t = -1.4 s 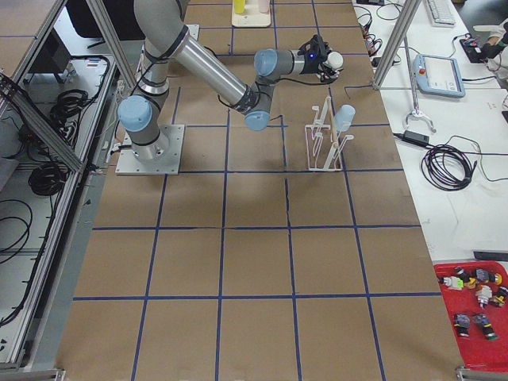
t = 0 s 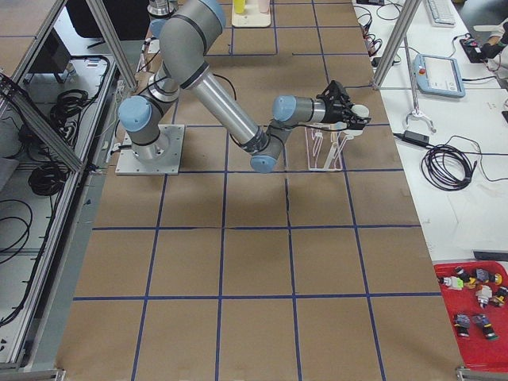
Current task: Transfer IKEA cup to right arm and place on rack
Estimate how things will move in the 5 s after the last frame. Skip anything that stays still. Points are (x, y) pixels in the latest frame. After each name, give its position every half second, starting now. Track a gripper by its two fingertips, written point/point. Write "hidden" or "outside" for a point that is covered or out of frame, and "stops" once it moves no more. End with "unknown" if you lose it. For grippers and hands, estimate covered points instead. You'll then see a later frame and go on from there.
white cup: (357, 120) (360, 124) (360, 125) (358, 127) (356, 129) (351, 136) (346, 143) stops
robot's right gripper: (365, 108)/(373, 119) (371, 116)/(378, 127) (369, 114)/(375, 126) (366, 117)/(373, 128) (365, 119)/(371, 130) (363, 118)/(371, 132) (363, 113)/(372, 130) (365, 98)/(374, 116) (346, 83)/(353, 103) (311, 77)/(314, 97) (279, 68)/(280, 86)

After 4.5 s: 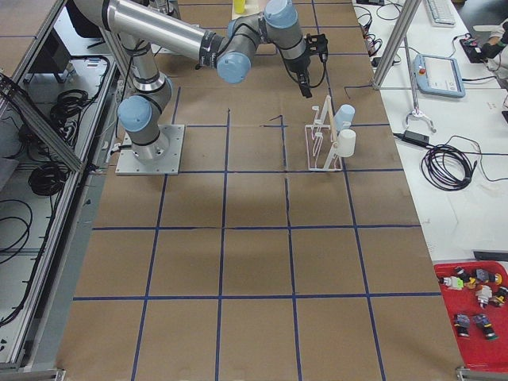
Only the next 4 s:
robot's right gripper: (308, 76)/(311, 96) (278, 67)/(279, 85) (255, 58)/(255, 74) (249, 53)/(247, 68) (249, 51)/(247, 66) (255, 49)/(254, 64) stops

